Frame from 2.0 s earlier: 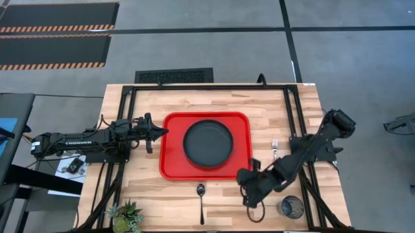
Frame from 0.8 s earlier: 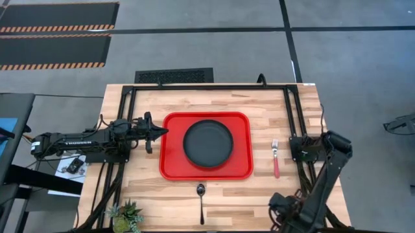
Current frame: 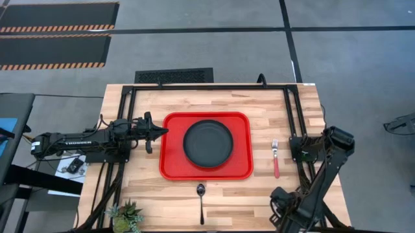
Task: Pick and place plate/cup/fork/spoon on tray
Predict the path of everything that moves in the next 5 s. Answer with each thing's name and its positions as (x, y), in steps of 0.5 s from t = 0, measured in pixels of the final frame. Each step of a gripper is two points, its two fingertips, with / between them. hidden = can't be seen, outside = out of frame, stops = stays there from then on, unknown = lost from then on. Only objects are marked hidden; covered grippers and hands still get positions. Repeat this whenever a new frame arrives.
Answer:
clear glass cup: hidden (276, 186) (247, 133) (240, 118) stops
robot's right gripper: (284, 208)/(288, 204) (271, 195)/(271, 194) (245, 145)/(245, 145) (238, 125)/(238, 124) (238, 125)/(238, 124) (238, 126)/(238, 125) (237, 125)/(238, 124) (237, 126)/(238, 123) (235, 124)/(236, 119) (225, 142)/(225, 141) (226, 154)/(226, 153)

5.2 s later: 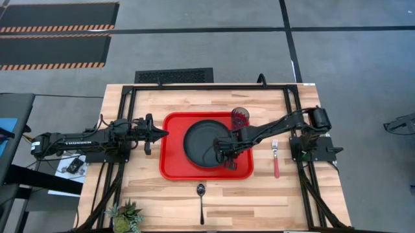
fork with pink handle: (276, 159) (276, 159) (276, 159) (276, 159) (276, 159) (276, 159) (276, 159) (275, 159) (277, 159) (265, 152) (244, 141)
robot's right gripper: (227, 155)/(227, 155) (227, 155)/(227, 155) (228, 157)/(228, 157) (226, 154)/(226, 154) (256, 161)/(257, 160) (271, 144)/(276, 143) (270, 141)/(279, 139) (269, 144)/(277, 143) (271, 144)/(274, 143) (267, 138)/(270, 137) (255, 124)/(259, 123)

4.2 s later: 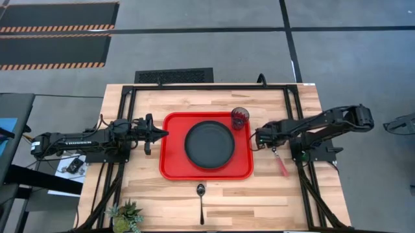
fork with pink handle: (278, 159) (257, 147) (236, 136) (214, 128) (193, 130) (185, 135) hidden hidden hidden (182, 140) (182, 144)
robot's left gripper: (169, 133)/(169, 133) (169, 135)/(169, 135) (170, 135)/(170, 135) (175, 133)/(176, 137) (180, 129)/(183, 136) (183, 129)/(187, 137) (184, 130)/(188, 137) (186, 133)/(186, 134) (186, 134)/(186, 135) (186, 137)/(186, 138) (183, 143)/(183, 144)
robot's right gripper: (270, 143)/(274, 142) (265, 134)/(268, 133) (242, 116)/(246, 115) (205, 102)/(209, 101) (186, 107)/(190, 105) (181, 113)/(185, 111) (180, 114)/(184, 112) (180, 117)/(184, 114) (179, 121)/(186, 115) (200, 127)/(206, 118) (213, 144)/(214, 144)

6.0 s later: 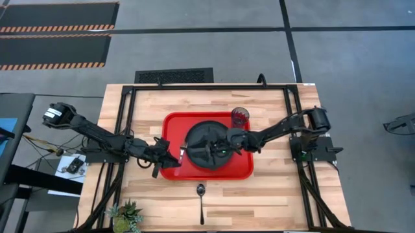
fork with pink handle: (180, 159) (180, 159) (180, 161) (180, 161) (180, 161) (180, 160) (181, 156) (182, 150) (181, 144) (178, 140) (179, 140)
robot's left gripper: (181, 164)/(181, 165) (181, 165)/(181, 165) (180, 167)/(180, 167) (180, 167)/(180, 167) (181, 166)/(180, 167) (181, 166)/(180, 167) (182, 159)/(181, 163) (176, 148)/(176, 156) (169, 142)/(170, 151) (170, 139)/(173, 149) (177, 133)/(183, 144)
robot's right gripper: (189, 154)/(189, 146) (184, 153)/(184, 146) (186, 155)/(187, 144) (182, 153)/(182, 144) (182, 151)/(182, 146) (182, 148)/(182, 147) (183, 143)/(183, 143) (185, 134)/(185, 133) (187, 125)/(187, 125) (187, 122)/(188, 122) (189, 120)/(189, 120)

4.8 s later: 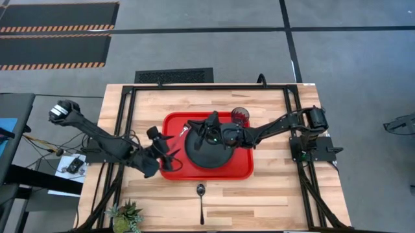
robot's left gripper: (174, 136)/(179, 148) (178, 131)/(184, 139) (180, 134)/(182, 138) (178, 137)/(179, 138) (170, 140)/(171, 141) (171, 141)/(173, 142) (170, 144)/(172, 144) (172, 146)/(174, 146) (172, 147)/(175, 148) (172, 147)/(175, 148) (171, 143)/(174, 144)
robot's right gripper: (188, 121)/(188, 121) (191, 122)/(192, 122) (191, 123)/(191, 123) (190, 125)/(192, 122) (199, 122)/(202, 117) (210, 121)/(210, 121) (220, 122)/(220, 121) (221, 121)/(221, 121) (221, 121)/(221, 121) (221, 122)/(221, 122) (220, 126)/(220, 126)

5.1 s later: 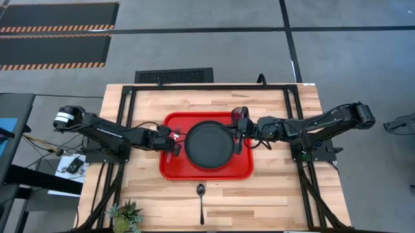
robot's left gripper: (171, 142)/(174, 144) (172, 137)/(175, 139) (173, 138)/(175, 140) (178, 141)/(180, 143) (179, 143)/(179, 143) (178, 146)/(178, 146) (182, 150)/(182, 150) (182, 150)/(182, 150) (178, 141)/(178, 141) (176, 141)/(176, 141) (174, 139)/(174, 139)
robot's right gripper: (220, 127)/(220, 127) (220, 127)/(220, 127) (220, 127)/(220, 127) (220, 127)/(220, 127) (220, 128)/(221, 127) (220, 128)/(221, 127) (221, 138)/(221, 138) stops

